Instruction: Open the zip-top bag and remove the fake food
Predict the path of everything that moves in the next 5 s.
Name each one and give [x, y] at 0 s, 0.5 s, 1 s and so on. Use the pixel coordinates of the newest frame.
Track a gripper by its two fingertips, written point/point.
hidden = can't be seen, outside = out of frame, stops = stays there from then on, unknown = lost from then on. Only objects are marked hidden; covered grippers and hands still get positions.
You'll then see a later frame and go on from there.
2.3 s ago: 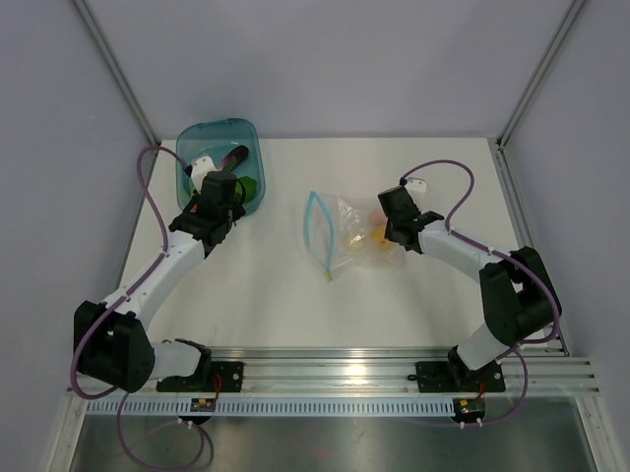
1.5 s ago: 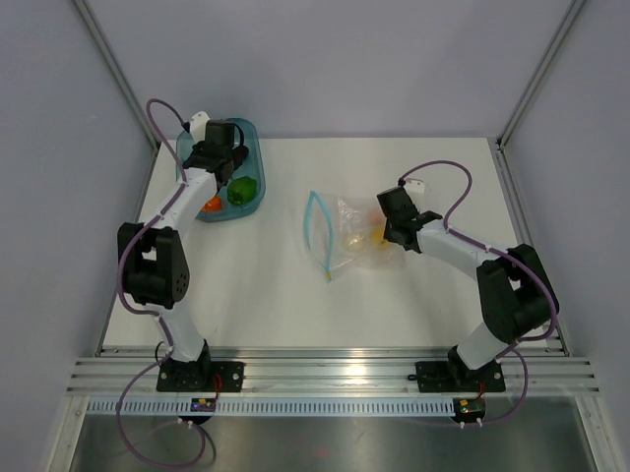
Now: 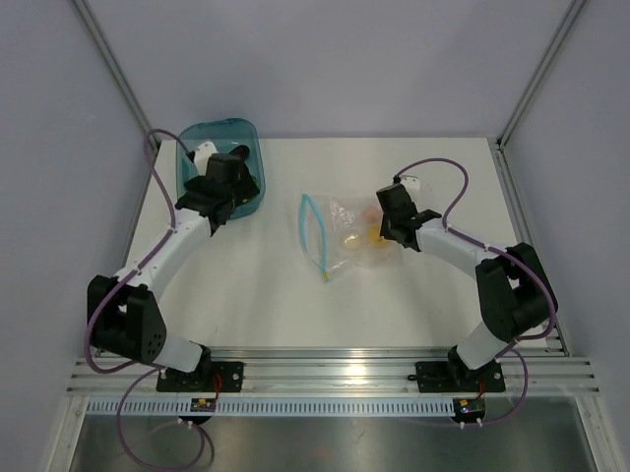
pinkish fake egg: [372, 213] [372, 213] [372, 213] [372, 214] [372, 215] [372, 220] [371, 228] [368, 231] stops
yellow fake lemon: [378, 235] [379, 235] [380, 236] [380, 237] [381, 238] [379, 241] [375, 245] stops
robot's left gripper: [216, 203]/[246, 187] [269, 235]/[294, 228] [296, 239]/[319, 235] [302, 239]/[322, 236] [311, 236]/[327, 233] [324, 244]/[343, 240] [331, 245]/[350, 242] [333, 246]/[350, 244] [328, 242]/[344, 239] [317, 240]/[331, 236] [322, 244]/[335, 241]

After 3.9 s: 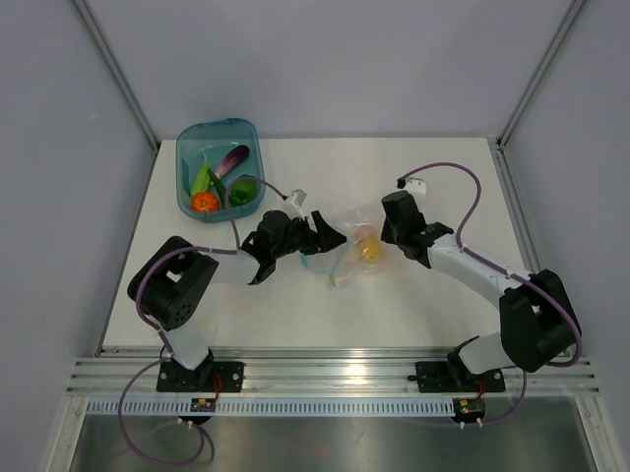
white fake egg: [352, 253] [353, 252] [353, 252] [352, 250] [349, 248] [347, 248] [349, 245] [355, 238] [357, 232] stops
pinkish fake egg: [365, 234] [366, 234] [367, 233] [365, 233] [362, 233] [359, 234] [362, 231] [368, 226] [372, 223] stops
yellow fake lemon: [370, 250] [371, 249] [371, 248] [371, 248] [371, 248] [369, 248] [372, 246] [382, 244] [386, 243] stops
robot's left gripper: [331, 240]/[346, 238] [317, 241]/[331, 237] [321, 244]/[334, 241] [337, 240]/[338, 240] [338, 231]/[338, 231] [330, 231]/[330, 231] [325, 230]/[329, 230] [308, 229]/[323, 226] [289, 245]/[312, 235] [294, 247]/[305, 243] [303, 257]/[311, 253]

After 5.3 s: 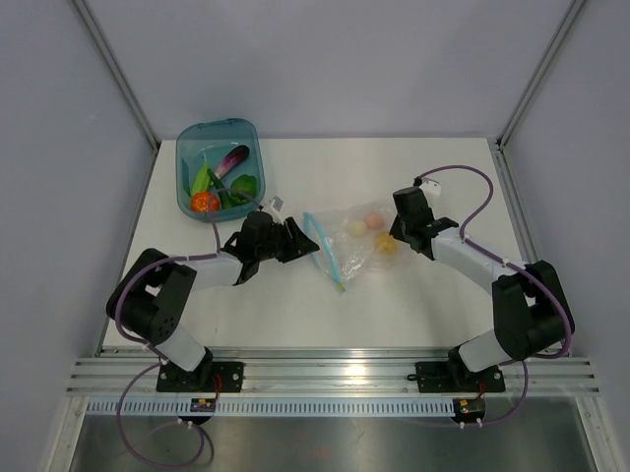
white fake egg: [357, 228] [357, 227] [353, 238] [350, 244] [350, 246] [352, 247] [357, 247] stops
pinkish fake egg: [374, 220] [374, 220] [370, 228] [367, 232] [367, 234] [369, 234] [372, 233] [370, 234] [368, 237] stops
yellow fake lemon: [387, 244] [386, 244] [376, 246] [370, 248] [370, 251] [372, 251] stops
robot's left gripper: [309, 250]/[318, 246] [312, 248]/[327, 242] [319, 243]/[336, 237] [319, 239]/[338, 233] [321, 243]/[341, 238] [334, 243]/[356, 243] [335, 243]/[357, 245] [330, 245]/[352, 248] [330, 242]/[352, 247] [332, 245]/[356, 253] [331, 244]/[356, 252]
robot's right gripper: [399, 229]/[399, 229] [399, 229]/[399, 229] [395, 228]/[395, 228] [388, 228]/[388, 228] [386, 229]/[386, 229] [384, 230]/[384, 230] [386, 225]/[386, 225] [386, 226]/[386, 226] [386, 225]/[386, 225] [384, 229]/[384, 229] [385, 229]/[395, 231]

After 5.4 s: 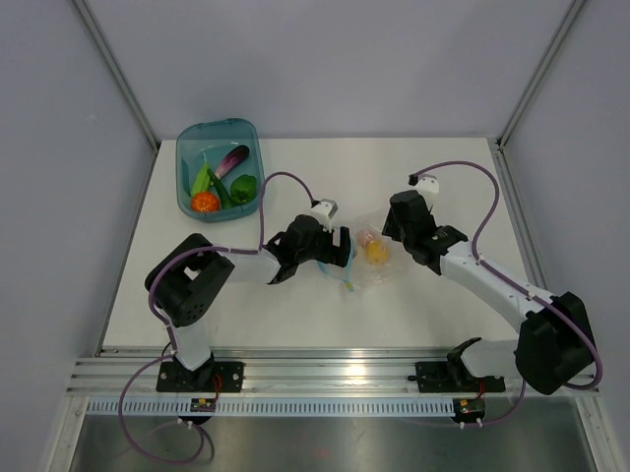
clear zip-top bag with blue seal: [363, 250] [367, 251] [371, 253] [376, 252] [378, 251] stops
pinkish fake egg: [366, 238] [371, 237] [375, 236] hidden hidden hidden hidden hidden [381, 231] hidden hidden
yellow fake lemon: [377, 252] [380, 251] [383, 251] [388, 248] [391, 247] [392, 246] [393, 244] [393, 242] [393, 241] stops
robot's left gripper: [331, 244]/[355, 252] [332, 244]/[357, 253] [335, 245]/[360, 255] [343, 241]/[368, 254] [346, 245]/[371, 259] [357, 249]/[372, 257] [356, 248]/[368, 255] [346, 249]/[356, 254] [344, 239]/[362, 249] [340, 235]/[361, 248] [339, 232]/[360, 245]
robot's right gripper: [390, 222]/[405, 225] [394, 215]/[407, 218] [374, 223]/[382, 225] [370, 235]/[375, 236] [366, 240]/[370, 241] [367, 238]/[370, 239] [373, 237]/[376, 238] [377, 235]/[381, 237] [377, 236]/[380, 237] [369, 234]/[372, 235] [369, 232]/[371, 232]

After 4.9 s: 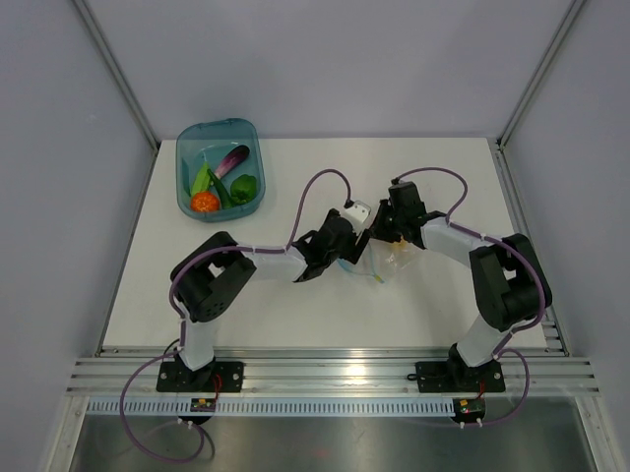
robot's left gripper: [339, 231]/[360, 244] [339, 233]/[360, 246] [340, 234]/[361, 247] [339, 233]/[360, 246] [341, 236]/[357, 245] [340, 236]/[353, 244] [337, 233]/[352, 240] [311, 226]/[328, 231] [232, 186]/[248, 180] [218, 179]/[233, 171] [209, 186]/[228, 175]
robot's right gripper: [368, 233]/[370, 234] [376, 219]/[380, 220] [363, 224]/[366, 225] [359, 227]/[362, 228] [358, 228]/[360, 229] [358, 231]/[360, 232] [363, 231]/[364, 231] [367, 229]/[368, 230] [368, 225]/[369, 225] [368, 224]/[369, 225] [368, 220]/[369, 220]

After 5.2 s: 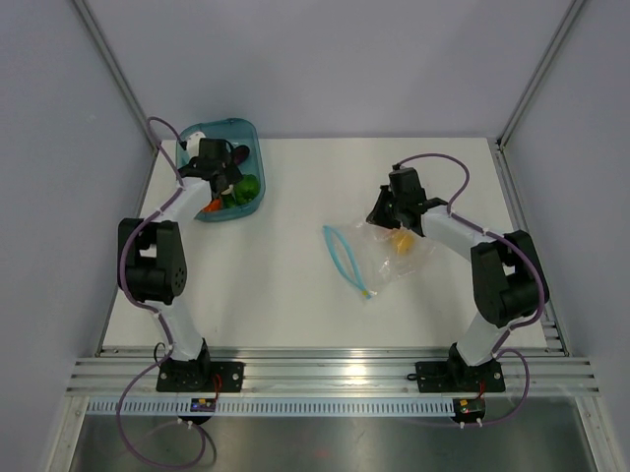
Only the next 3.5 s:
white fake egg: [226, 187] [239, 171] [244, 164] stops
yellow fake lemon: [403, 242] [403, 242] [402, 241] [403, 241] [404, 241] [402, 241] [396, 242] [390, 243]
robot's left gripper: [203, 193]/[230, 179] [205, 195]/[233, 179] [258, 226]/[286, 217] [295, 240]/[322, 239] [306, 250]/[328, 250] [325, 254]/[341, 255] [340, 251]/[355, 253] [339, 246]/[353, 246]
robot's right gripper: [368, 220]/[369, 220] [371, 216]/[373, 217] [390, 210]/[396, 212] [401, 212]/[424, 220] [407, 213]/[425, 219] [406, 219]/[421, 224] [403, 225]/[411, 227] [394, 228]/[394, 228]

